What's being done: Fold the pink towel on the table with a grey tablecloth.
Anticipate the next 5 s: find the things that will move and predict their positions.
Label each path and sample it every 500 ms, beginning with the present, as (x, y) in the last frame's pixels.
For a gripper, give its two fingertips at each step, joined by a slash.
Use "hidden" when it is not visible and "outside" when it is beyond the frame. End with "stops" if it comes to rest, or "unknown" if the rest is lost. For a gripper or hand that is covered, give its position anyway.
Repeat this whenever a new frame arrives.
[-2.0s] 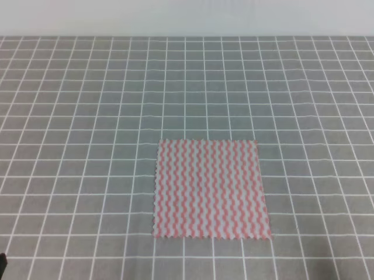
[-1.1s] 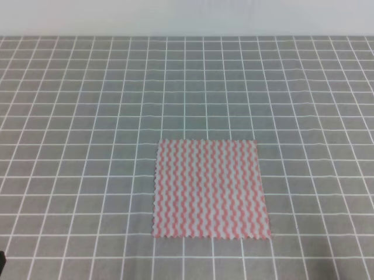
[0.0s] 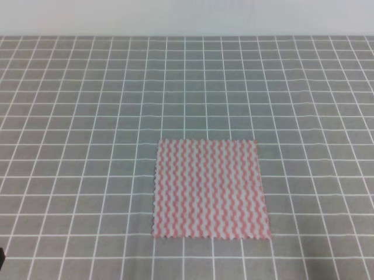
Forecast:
left gripper: (4, 251)/(0, 271) outside outside (33, 205)/(26, 247) (80, 205)/(76, 227) (116, 208)/(111, 233) (119, 211)/(113, 238) (121, 214)/(114, 242) (124, 216)/(115, 245) stops
right gripper: outside outside outside outside (357, 218)/(354, 230) (306, 210)/(304, 223) (268, 210)/(269, 227) (257, 211)/(257, 231) (256, 211)/(256, 232) (255, 210)/(256, 232) (253, 210)/(254, 231)

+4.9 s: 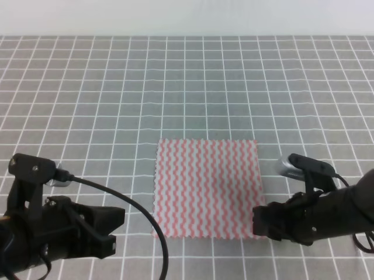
left gripper: (124, 216)/(115, 245) (124, 216)/(115, 245) (124, 216)/(115, 245) (124, 216)/(115, 245) (124, 216)/(115, 245) (124, 216)/(115, 246) (124, 217)/(115, 246) (126, 218)/(116, 247) (125, 218)/(116, 246) (125, 218)/(116, 246) (126, 217)/(115, 255)
right gripper: (254, 211)/(254, 232) (250, 210)/(251, 231) (250, 213)/(255, 232) (251, 215)/(259, 234) (249, 206)/(258, 222) (248, 208)/(253, 229) (248, 209)/(252, 232) (246, 209)/(250, 232) (245, 204)/(250, 228) (243, 200)/(249, 225) (239, 195)/(247, 219)

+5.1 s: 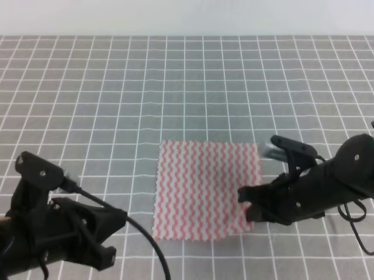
pink zigzag towel: (208, 190) (204, 180) (205, 174) (205, 174) (205, 173) (206, 173) (207, 172) (209, 170) (210, 166) (210, 164) (210, 163)
left gripper: (126, 217)/(115, 257) (146, 211)/(127, 260) (162, 200)/(138, 245) (156, 203)/(159, 233) (156, 198)/(165, 224) (158, 193)/(165, 212) (160, 190)/(164, 198) (162, 181)/(165, 185) (164, 168)/(166, 174) (165, 159)/(167, 165) (166, 153)/(167, 159)
right gripper: (238, 194)/(247, 218) (232, 169)/(240, 190) (233, 160)/(241, 178) (233, 159)/(241, 178) (233, 159)/(241, 178) (234, 158)/(242, 178) (235, 158)/(244, 178) (237, 154)/(245, 174) (239, 148)/(247, 169) (239, 142)/(247, 163) (239, 136)/(246, 157)

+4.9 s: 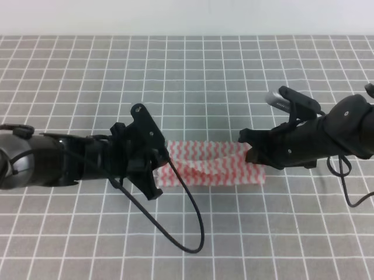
left gripper: (166, 155)/(167, 160) (168, 145)/(169, 151) (168, 146)/(170, 151) (168, 148)/(170, 153) (167, 146)/(170, 153) (165, 137)/(170, 151) (169, 134)/(172, 153) (174, 131)/(173, 155) (178, 135)/(180, 151) (182, 164)/(181, 173) (187, 162)/(185, 170)
right gripper: (239, 136)/(247, 158) (236, 130)/(244, 152) (236, 134)/(244, 156) (236, 136)/(244, 159) (236, 136)/(244, 158) (236, 133)/(244, 155) (240, 123)/(246, 144) (243, 114)/(248, 133) (233, 119)/(237, 139) (228, 133)/(232, 157) (223, 136)/(225, 162)

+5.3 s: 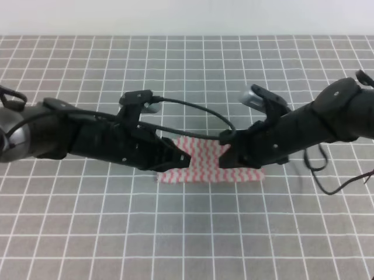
left gripper: (190, 157)/(188, 164) (194, 167)/(192, 175) (193, 156)/(191, 164) (173, 143)/(172, 153) (186, 130)/(185, 139) (194, 128)/(195, 140) (204, 119)/(204, 128) (193, 120)/(192, 133) (180, 128)/(178, 141) (171, 137)/(171, 155) (169, 142)/(170, 162)
right gripper: (220, 138)/(220, 164) (216, 144)/(217, 169) (224, 141)/(225, 167) (236, 135)/(242, 159) (239, 132)/(246, 155) (239, 132)/(246, 155) (239, 132)/(246, 156) (239, 134)/(246, 158) (238, 134)/(245, 158) (238, 135)/(245, 160) (249, 130)/(253, 155)

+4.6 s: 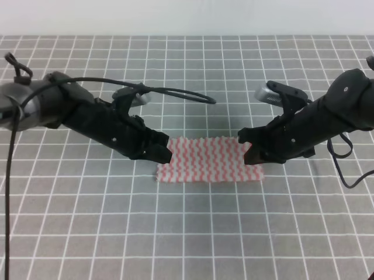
pink zigzag towel: (210, 160) (210, 160) (210, 160) (210, 160) (210, 160) (210, 160) (208, 159) (207, 159) (200, 159) (187, 159) (186, 160)
left gripper: (168, 139)/(170, 159) (169, 143)/(170, 164) (169, 147)/(169, 168) (169, 147)/(169, 168) (169, 147)/(169, 168) (169, 147)/(169, 168) (169, 147)/(169, 168) (169, 147)/(169, 168) (169, 148)/(169, 169) (168, 148)/(169, 168) (167, 146)/(167, 163)
right gripper: (238, 136)/(245, 160) (252, 128)/(256, 153) (254, 130)/(256, 157) (251, 134)/(253, 161) (252, 131)/(252, 158) (250, 127)/(250, 155) (246, 122)/(246, 151) (242, 116)/(241, 148) (223, 114)/(222, 145) (188, 117)/(188, 145) (183, 121)/(182, 150)

